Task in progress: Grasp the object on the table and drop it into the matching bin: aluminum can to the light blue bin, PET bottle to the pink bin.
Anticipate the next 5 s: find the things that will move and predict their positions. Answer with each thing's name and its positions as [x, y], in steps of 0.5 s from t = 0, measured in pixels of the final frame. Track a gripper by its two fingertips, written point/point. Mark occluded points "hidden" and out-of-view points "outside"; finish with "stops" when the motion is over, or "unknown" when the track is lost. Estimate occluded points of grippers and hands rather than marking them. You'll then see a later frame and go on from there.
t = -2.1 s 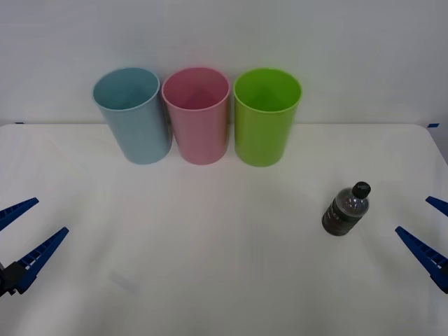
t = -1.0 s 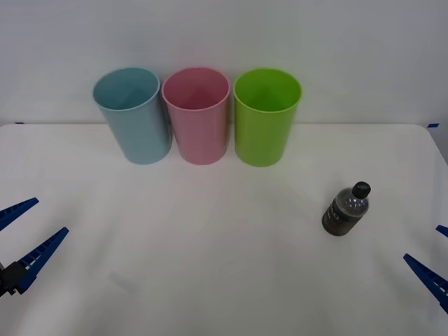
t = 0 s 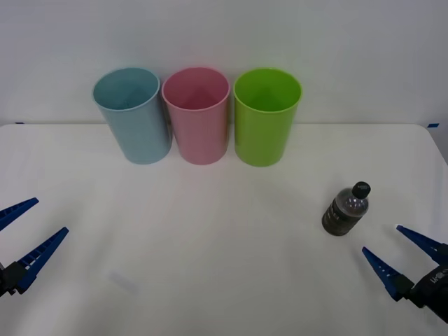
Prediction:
PET bottle with black cap: [346, 210] [346, 210] [346, 210] [346, 210] [346, 210] [345, 209] [343, 204] [340, 199] [338, 187] [333, 168] [314, 131]
robot's right gripper: [368, 249]/[400, 229] [350, 234]/[383, 219] [336, 224]/[368, 210] [326, 214]/[360, 201] [322, 208]/[356, 196] [320, 208]/[355, 196] [331, 203]/[341, 199] [326, 191]/[335, 186] [322, 180]/[330, 174] [315, 163]/[322, 157] [299, 127]/[305, 123]

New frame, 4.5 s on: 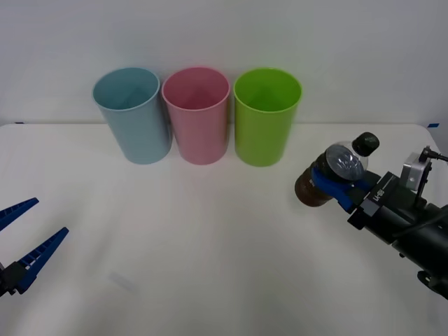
PET bottle with black cap: [334, 171] [315, 134] [296, 97] [267, 61] [232, 44] [203, 39] [195, 39] [195, 65] [197, 118] [203, 127] [202, 126]
robot's right gripper: [315, 164]/[322, 158] [301, 131]/[307, 126] [277, 91]/[284, 88] [249, 52]/[256, 49] [215, 36]/[223, 34] [187, 28]/[197, 28] [179, 29]/[188, 28] [171, 30]/[204, 25] [184, 41]/[221, 32] [217, 77]/[251, 60] [257, 129]/[288, 107]

